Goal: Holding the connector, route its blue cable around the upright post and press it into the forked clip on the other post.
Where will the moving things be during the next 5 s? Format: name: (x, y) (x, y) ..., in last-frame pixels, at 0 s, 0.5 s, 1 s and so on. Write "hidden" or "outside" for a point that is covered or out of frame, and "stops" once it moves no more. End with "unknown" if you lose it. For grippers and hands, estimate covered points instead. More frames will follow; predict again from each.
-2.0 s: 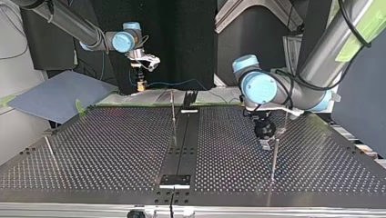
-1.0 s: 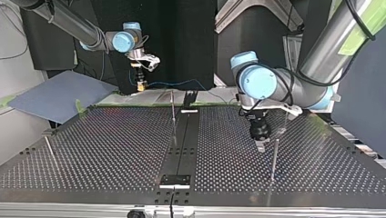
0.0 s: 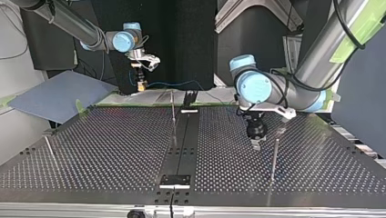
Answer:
robot's left gripper: (260, 143) (257, 146) (254, 143) (253, 135) (249, 130) (245, 121) (242, 119) (237, 112) (240, 113) (235, 110) (233, 106)

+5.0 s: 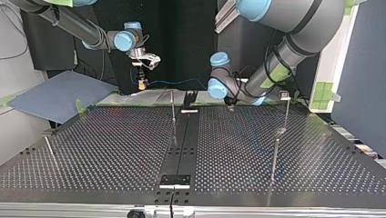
robot's left gripper: (233, 106) (228, 101) (225, 100) (224, 97) (224, 96) (218, 94) (212, 92) (203, 94) (196, 95) (190, 92) (184, 90)
robot's right gripper: (144, 85) (144, 85) (144, 85) (144, 85) (144, 85) (144, 84) (144, 86) (144, 86) (138, 87) stops

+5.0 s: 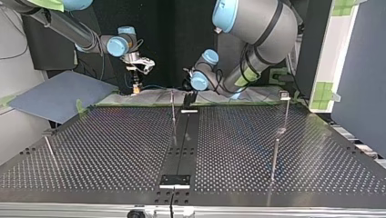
robot's left gripper: (184, 90) (183, 95) (189, 95) (179, 91) (182, 92) (176, 89) (183, 90) stops

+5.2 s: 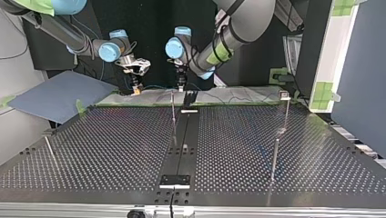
blue cable with connector: (219, 100) (219, 101) (219, 102) (219, 104) (218, 106) (218, 108) (218, 110) (218, 112) (217, 116) (215, 120) (213, 122)
robot's left gripper: (181, 90) (181, 92) (181, 92) (181, 95) (182, 96) (183, 98) (184, 99) (185, 98) (183, 103) (183, 106) (180, 109)
robot's right gripper: (139, 90) (139, 90) (139, 90) (137, 92) (137, 91) (134, 93) (136, 92) (136, 94) (133, 98) (131, 104) (125, 106)

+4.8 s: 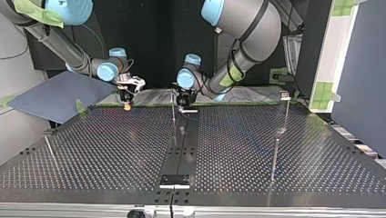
blue cable with connector: (214, 122) (212, 123) (212, 122) (214, 117) (214, 113) (214, 109) stops
robot's left gripper: (180, 109) (180, 109) (181, 107) (187, 103) (182, 99) (181, 89) (176, 88) stops

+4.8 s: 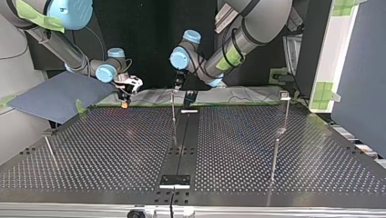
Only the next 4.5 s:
robot's left gripper: (176, 88) (178, 88) (181, 89) (186, 86) (192, 78) (199, 65) (199, 56) (208, 49) (215, 50) (217, 50)
robot's right gripper: (126, 103) (126, 103) (126, 102) (126, 102) (126, 102) (127, 101) (128, 102) (127, 102) (125, 107) (126, 114)

